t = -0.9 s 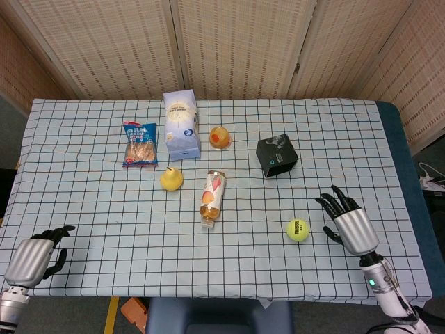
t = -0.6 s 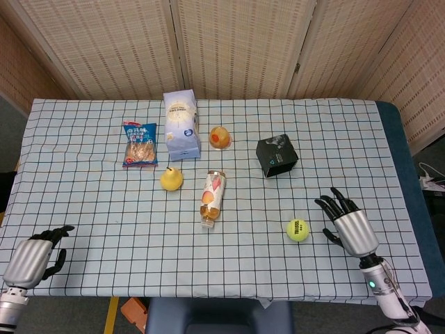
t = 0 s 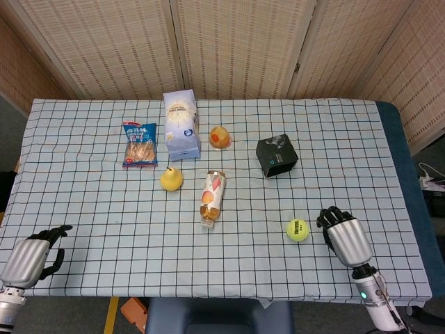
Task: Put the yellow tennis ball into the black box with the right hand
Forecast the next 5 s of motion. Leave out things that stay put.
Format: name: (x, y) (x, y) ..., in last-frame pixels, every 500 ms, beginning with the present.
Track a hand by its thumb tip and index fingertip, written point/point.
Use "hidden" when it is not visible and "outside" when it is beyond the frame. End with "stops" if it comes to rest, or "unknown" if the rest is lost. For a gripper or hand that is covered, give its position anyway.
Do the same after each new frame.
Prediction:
yellow tennis ball: (298, 230) (298, 230) (298, 230) (296, 223) (296, 210) (295, 198) (293, 189) (290, 185) (286, 181) (282, 175) (275, 161)
right robot hand: (325, 227)/(318, 225) (315, 237)/(321, 242) (306, 237)/(313, 241) (299, 232)/(306, 235) (296, 214)/(302, 218) (298, 204)/(303, 208) (299, 196)/(305, 200) (298, 191)/(304, 195) (293, 188)/(297, 190) (290, 190)/(287, 183) (288, 202)/(282, 173)

